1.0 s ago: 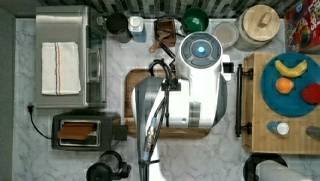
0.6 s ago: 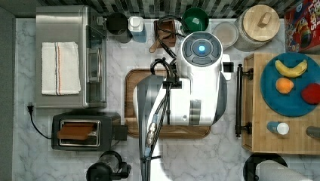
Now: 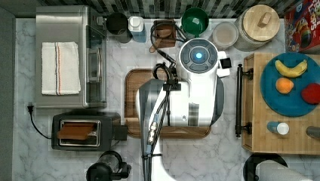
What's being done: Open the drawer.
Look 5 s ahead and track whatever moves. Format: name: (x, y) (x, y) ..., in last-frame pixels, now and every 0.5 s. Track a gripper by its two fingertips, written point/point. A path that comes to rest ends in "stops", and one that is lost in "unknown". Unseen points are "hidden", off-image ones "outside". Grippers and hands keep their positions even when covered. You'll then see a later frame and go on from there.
gripper: (201, 87)/(180, 74) (216, 90)/(193, 83) (252, 105)/(229, 98) (261, 109)/(239, 101) (255, 97)/(232, 91) (255, 90)/(233, 84) (249, 93)/(227, 88) (242, 97)/(222, 92) (242, 98)/(222, 93) (242, 95)/(223, 87) (236, 95)/(218, 85)

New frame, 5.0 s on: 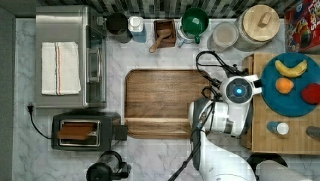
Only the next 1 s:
wooden drawer with black handle: (267, 102) (246, 101) (224, 101)
gripper: (236, 95)/(218, 85) (207, 88)/(189, 79) (188, 88)/(169, 81)

